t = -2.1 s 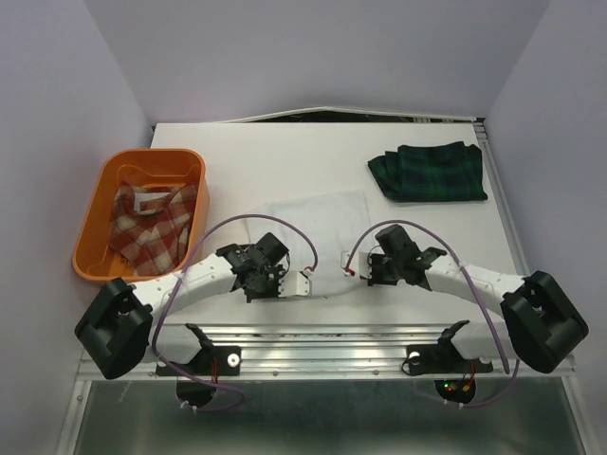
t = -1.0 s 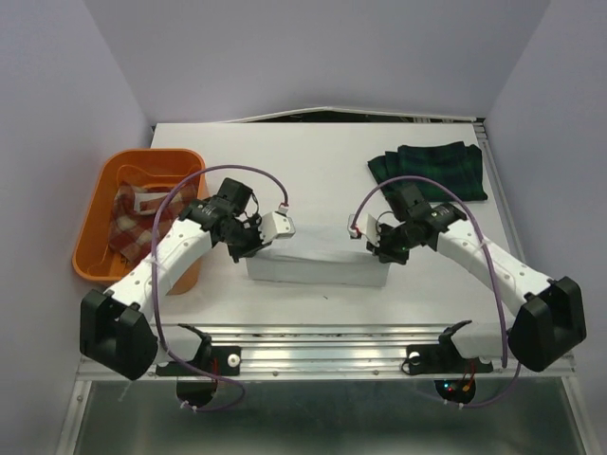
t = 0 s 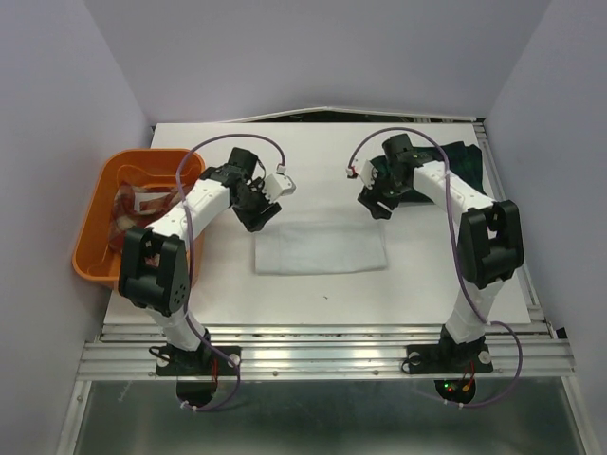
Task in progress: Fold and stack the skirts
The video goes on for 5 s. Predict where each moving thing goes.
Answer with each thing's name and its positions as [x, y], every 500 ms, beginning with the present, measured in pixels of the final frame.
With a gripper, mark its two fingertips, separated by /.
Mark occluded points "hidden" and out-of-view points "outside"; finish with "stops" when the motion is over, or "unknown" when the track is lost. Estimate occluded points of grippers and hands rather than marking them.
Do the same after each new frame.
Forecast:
white skirt: [321, 247] [322, 250] [325, 251] [322, 246] [319, 242] [318, 241] [319, 244] [322, 264] [324, 267] [323, 264] [320, 261]
robot's left gripper: [253, 215]/[262, 229] [275, 249]/[278, 252] [289, 200]/[297, 209] [263, 179]/[285, 207] [324, 262]/[327, 294] [344, 284]/[345, 308] [336, 290]/[336, 290] [334, 303]/[334, 304] [329, 292]/[329, 293] [325, 252]/[325, 253] [317, 238]/[317, 238]
robot's right gripper: [373, 218]/[379, 202] [373, 236]/[376, 230] [363, 289]/[368, 279] [340, 251]/[347, 243] [343, 273]/[348, 270] [343, 274]/[349, 271] [343, 276]/[349, 273] [325, 218]/[337, 211] [323, 222]/[330, 219] [325, 240]/[327, 239] [325, 241]/[327, 239]

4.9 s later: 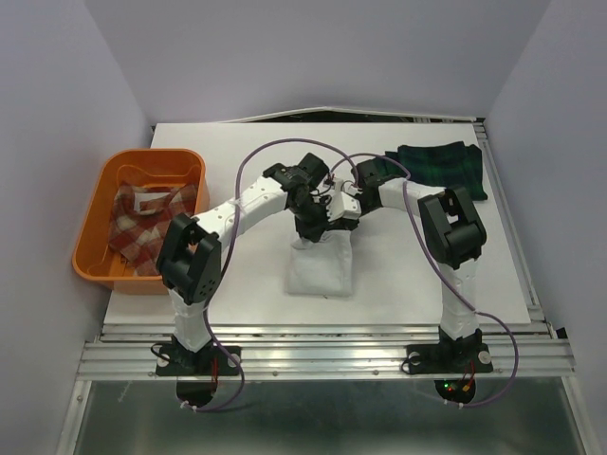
white skirt: [321, 262] [318, 256] [309, 256] [310, 252] [310, 251] [309, 252] [303, 246] [303, 244] [303, 243] [309, 233] [314, 230]
robot's left gripper: [318, 240]/[318, 241] [317, 230]/[317, 230] [311, 229]/[312, 232] [307, 218]/[310, 229] [286, 190]/[294, 199] [293, 229]/[300, 232] [295, 210]/[304, 227] [308, 255]/[308, 275] [314, 266]/[313, 272] [321, 255]/[321, 256] [325, 254]/[325, 255]
robot's right gripper: [325, 241]/[327, 239] [324, 241]/[326, 240] [320, 234]/[328, 230] [339, 207]/[353, 204] [340, 195]/[349, 192] [328, 245]/[336, 247] [332, 215]/[347, 215] [336, 247]/[354, 258] [336, 250]/[352, 262] [330, 244]/[343, 259] [324, 238]/[332, 247]

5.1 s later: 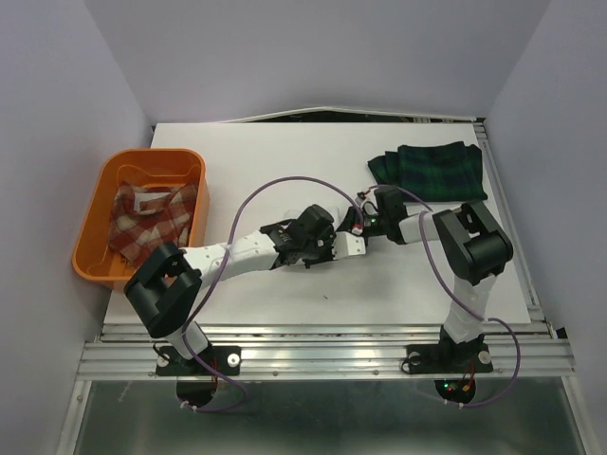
white skirt: [315, 229] [349, 190] [394, 173] [409, 166] [424, 159] [430, 166] stops
red plaid skirt: [152, 226] [152, 226] [152, 226] [152, 226] [152, 226] [152, 226] [152, 226] [152, 226] [150, 203] [148, 181] [208, 156]
robot's left gripper: [325, 253]/[325, 255] [310, 213]/[319, 231] [296, 215]/[305, 233] [295, 217]/[305, 234] [295, 220]/[303, 238] [289, 215]/[301, 237] [221, 162]/[251, 175] [134, 191]/[168, 195] [164, 230]/[182, 231] [136, 145]/[136, 145] [237, 83]/[237, 83]
robot's right gripper: [326, 242]/[329, 245] [351, 188]/[353, 187] [408, 170]/[410, 170] [426, 159]/[428, 158] [438, 156]/[440, 155] [443, 171]/[448, 170] [446, 164]/[471, 159] [451, 108]/[479, 108] [436, 142]/[458, 145] [434, 145]/[455, 148] [431, 145]/[451, 148]

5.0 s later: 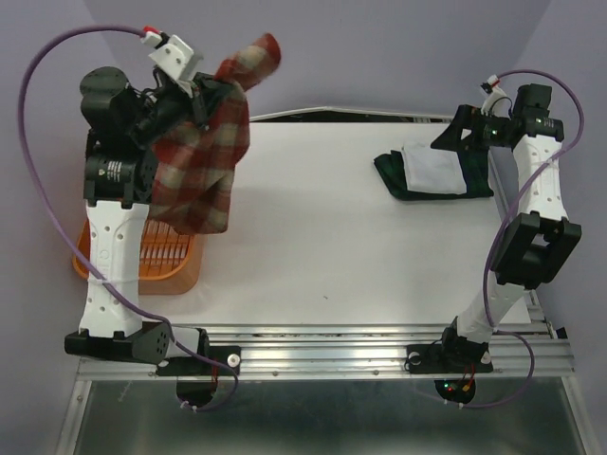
red plaid skirt: [201, 152] [308, 210] [327, 250] [339, 256] [339, 256] [339, 256] [333, 248] [332, 244] [334, 243] [338, 241] [326, 216]
robot's left gripper: [228, 80]/[228, 80] [314, 162]/[314, 162] [365, 218]/[369, 225] [282, 162]/[303, 184] [237, 228]/[257, 239] [232, 227]/[254, 237] [228, 224]/[252, 235] [229, 198]/[252, 214] [238, 237]/[247, 265] [267, 236]/[273, 262] [240, 187]/[241, 188]
robot's right gripper: [432, 144]/[451, 147] [421, 180]/[436, 182] [417, 197]/[431, 200] [393, 224]/[407, 214] [345, 299]/[342, 270] [322, 307]/[317, 283] [311, 266]/[311, 266] [340, 207]/[340, 207] [346, 201]/[346, 201] [346, 198]/[346, 198] [370, 166]/[370, 166]

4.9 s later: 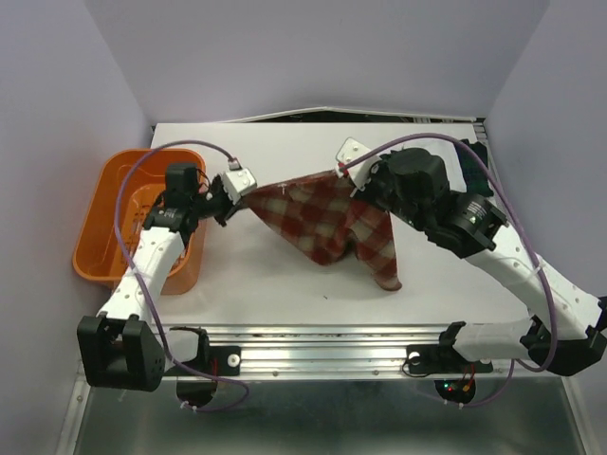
red plaid skirt: [328, 218] [311, 205] [306, 209] [313, 134] [311, 153] [308, 194] [316, 184] [320, 194] [322, 220] [324, 235] [324, 237]
robot's left gripper: [245, 202]/[246, 203] [216, 152]/[216, 153] [219, 152]/[220, 152] [244, 76]/[244, 77] [245, 145]/[245, 145] [247, 229]/[248, 229] [244, 160]/[245, 161] [231, 161]/[232, 162] [236, 176]/[237, 177] [227, 142]/[253, 156] [244, 198]/[259, 206]
robot's right gripper: [367, 170]/[367, 170] [382, 167]/[382, 167] [377, 151]/[377, 151] [383, 66]/[383, 66] [371, 127]/[371, 127] [377, 218]/[377, 218] [391, 149]/[391, 149] [408, 149]/[408, 149] [405, 153]/[405, 153] [397, 160]/[420, 150] [400, 208]/[409, 198]

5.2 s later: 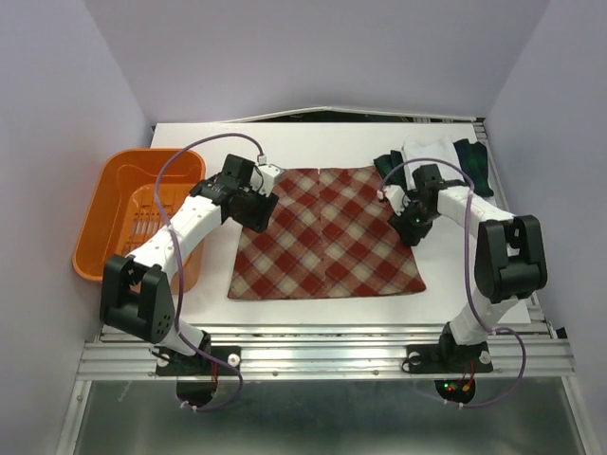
red plaid skirt: [324, 237] [309, 250] [300, 260] [305, 262] [301, 266] [296, 271] [297, 275] stops
robot's left gripper: [252, 219]/[266, 227] [254, 233]/[267, 239] [253, 220]/[266, 226] [248, 221]/[262, 228] [260, 223]/[271, 228] [280, 206]/[289, 213] [273, 188]/[287, 202] [239, 163]/[250, 177] [231, 184]/[238, 196] [228, 197]/[231, 201] [230, 195]/[230, 195]
robot's right gripper: [404, 245]/[410, 237] [379, 290]/[380, 283] [360, 226]/[363, 219] [376, 240]/[378, 234] [385, 272]/[387, 266] [359, 317]/[359, 312] [356, 221]/[359, 212] [349, 202]/[353, 193] [351, 205]/[355, 196] [352, 205]/[354, 197] [354, 202]/[354, 202]

